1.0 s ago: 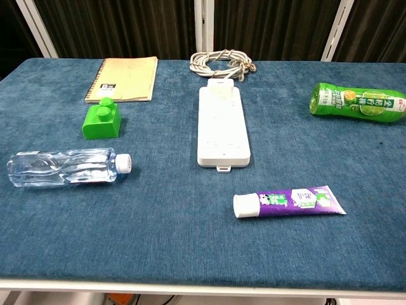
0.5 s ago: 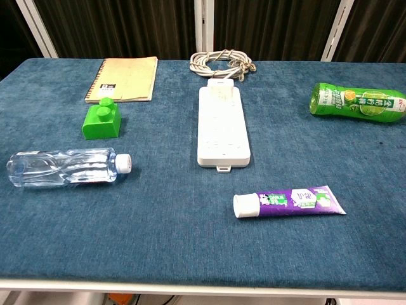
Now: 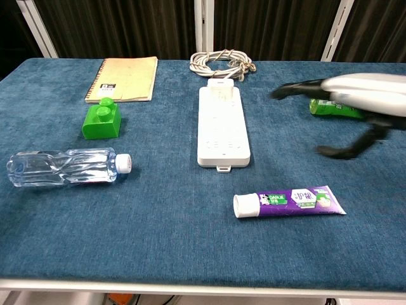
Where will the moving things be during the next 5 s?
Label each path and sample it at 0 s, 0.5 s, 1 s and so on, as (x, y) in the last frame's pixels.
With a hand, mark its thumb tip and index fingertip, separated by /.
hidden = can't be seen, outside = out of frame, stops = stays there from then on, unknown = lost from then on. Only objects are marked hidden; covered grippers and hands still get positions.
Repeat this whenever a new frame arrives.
white charger plug: (220, 92) (220, 92) (220, 92) (220, 92) (219, 93) (216, 92) (212, 89) (208, 88) (206, 88) (207, 74) (183, 71)
left robot hand: outside (143, 67)/(173, 29) (199, 88)/(220, 63) (217, 100)/(236, 83) (225, 97)/(234, 90) (223, 98)/(230, 92) (218, 94)/(226, 89) (215, 91)/(222, 86) (211, 91)/(218, 86) (213, 78)/(219, 71) (188, 74)/(196, 67)
right robot hand: (317, 149)/(271, 96) (246, 165)/(209, 121) (244, 167)/(208, 124) (241, 168)/(206, 125) (240, 168)/(205, 125) (239, 168)/(204, 126) (239, 168)/(204, 125) (239, 168)/(205, 125) (239, 168)/(204, 125) (239, 168)/(204, 125) (240, 159)/(206, 113)

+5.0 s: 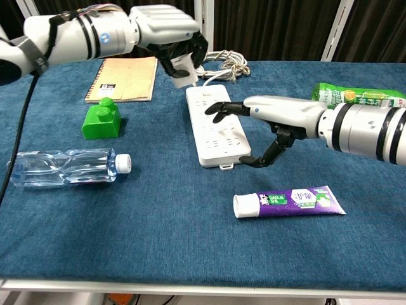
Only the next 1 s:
white charger plug: (183, 71) (149, 100) (136, 115)
left robot hand: (188, 74)/(196, 67) (143, 94)/(165, 62) outside
right robot hand: (240, 159)/(206, 113) (273, 133)/(236, 71) outside

